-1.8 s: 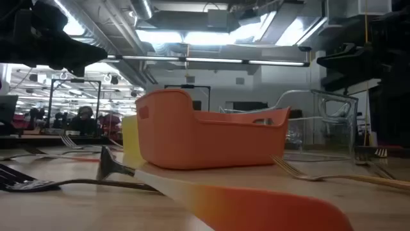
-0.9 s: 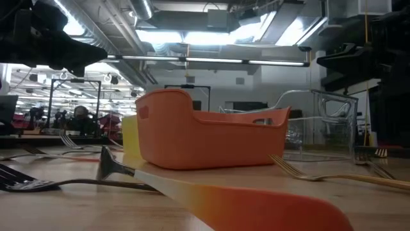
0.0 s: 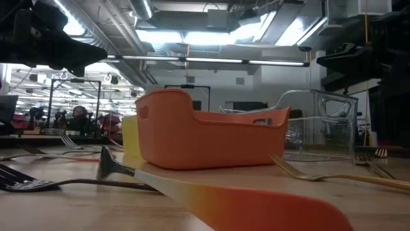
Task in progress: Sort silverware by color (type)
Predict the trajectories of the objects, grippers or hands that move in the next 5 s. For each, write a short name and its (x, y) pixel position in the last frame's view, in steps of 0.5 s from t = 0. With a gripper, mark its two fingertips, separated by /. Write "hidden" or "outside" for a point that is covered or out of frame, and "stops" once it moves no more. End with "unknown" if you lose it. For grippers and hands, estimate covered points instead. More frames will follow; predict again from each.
robot's right gripper: (318, 65)/(314, 63) (318, 61)/(314, 65) (316, 40)/(313, 48) outside/(320, 13) (305, 25)/(311, 33) (294, 48)/(302, 52) (303, 92)/(312, 94) (309, 118)/(318, 119) (316, 130)/(325, 129) (318, 138)/(327, 137) (321, 146)/(330, 145)

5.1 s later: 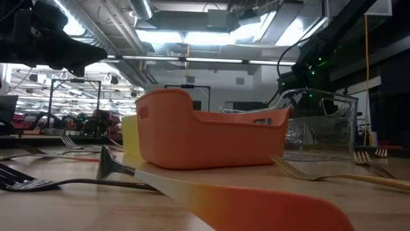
silver metal fork: hidden hidden hidden hidden hidden hidden hidden hidden hidden (306, 96) (297, 104)
robot's right gripper: (321, 147)/(330, 145) (324, 153)/(333, 152) (324, 153)/(330, 153) (324, 154)/(330, 153) (324, 154)/(329, 153) (324, 154)/(328, 153) (324, 154)/(327, 153) (325, 152)/(325, 152) (325, 133)/(325, 133) (294, 82)/(294, 82) (269, 61)/(269, 61)

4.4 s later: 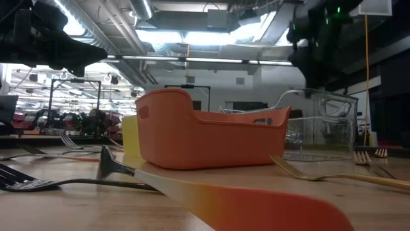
silver metal fork: (307, 95) (298, 102) (289, 110) (282, 116) hidden hidden hidden hidden hidden hidden hidden
robot's left gripper: (106, 54)/(105, 53) (106, 54)/(105, 53) (106, 54)/(105, 53) (106, 54)/(105, 53) (106, 54)/(105, 53) (106, 54)/(105, 53) (106, 54)/(105, 53) (106, 54)/(105, 53) (108, 28)/(107, 25) (126, 20)/(126, 16) (105, 68)/(106, 66)
robot's right gripper: (304, 95)/(304, 95) (270, 58)/(270, 58) (274, 94)/(274, 94) (275, 132)/(275, 132) (271, 150)/(271, 150) (269, 151)/(270, 151) (269, 151)/(271, 150) (271, 132)/(273, 131) (264, 75)/(266, 76) (277, 44)/(278, 45) (286, 41)/(287, 43)

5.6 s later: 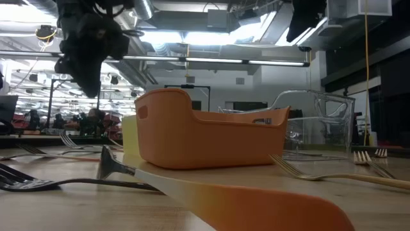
silver fork: (59, 152) (59, 152) (59, 152) (59, 152) (57, 152) (56, 153) (51, 148) (42, 124) (70, 92) (137, 64) (169, 51)
robot's left gripper: (93, 98)/(95, 96) (88, 116)/(90, 115) (75, 134)/(77, 134) (78, 134)/(82, 133) (69, 151)/(75, 153) (67, 156)/(70, 156) (58, 150)/(58, 150) (58, 127)/(58, 127) (93, 92)/(93, 92) (164, 58)/(164, 58) (170, 54)/(170, 54)
robot's right gripper: (287, 39)/(287, 41) (287, 39)/(287, 41) (287, 39)/(287, 41) (287, 39)/(287, 41) (287, 39)/(287, 41) (287, 39)/(287, 41) (287, 39)/(287, 41) (286, 39)/(287, 41) (284, 38)/(285, 40) (239, 8)/(240, 12) (208, 19)/(210, 24)

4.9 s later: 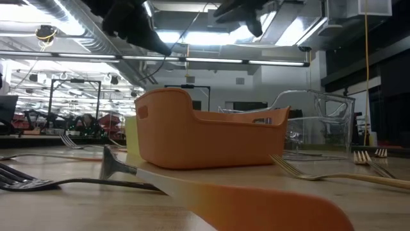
silver fork: (169, 51) (169, 51) (169, 52) (166, 45) (167, 59) (169, 62) stops
robot's left gripper: (170, 53)/(170, 53) (169, 55)/(169, 55) (167, 57)/(167, 57) (164, 50)/(164, 50) (165, 66)/(165, 66) (168, 68)/(168, 68) stops
robot's right gripper: (213, 16)/(215, 22) (191, 26)/(193, 33) (183, 36)/(186, 43) (183, 37)/(186, 44) (176, 25)/(179, 32) (182, 38)/(185, 45) (181, 52)/(185, 59) (176, 49)/(180, 56) (173, 42)/(176, 50) (175, 45)/(179, 53) (176, 46)/(180, 53)

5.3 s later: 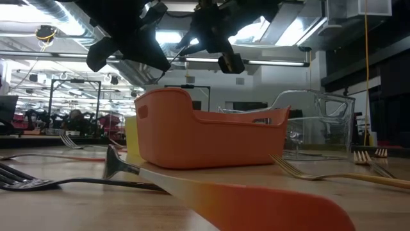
silver fork: (170, 62) (171, 62) (170, 58) (177, 60) (201, 48) (239, 60) (278, 79) (280, 107) (282, 127) (284, 135) (286, 141)
robot's left gripper: (168, 68)/(168, 68) (168, 68)/(168, 68) (169, 66)/(167, 68) (166, 41)/(165, 43) (154, 25)/(154, 26) (142, 46)/(141, 47) stops
robot's right gripper: (178, 48)/(180, 51) (180, 51)/(180, 51) (180, 52)/(180, 52) (184, 57)/(184, 57) (206, 40)/(206, 40) (253, 45)/(253, 45) (289, 65)/(289, 65) (283, 98)/(283, 98) (281, 122)/(281, 122) (296, 138)/(296, 138) (294, 138)/(295, 138)

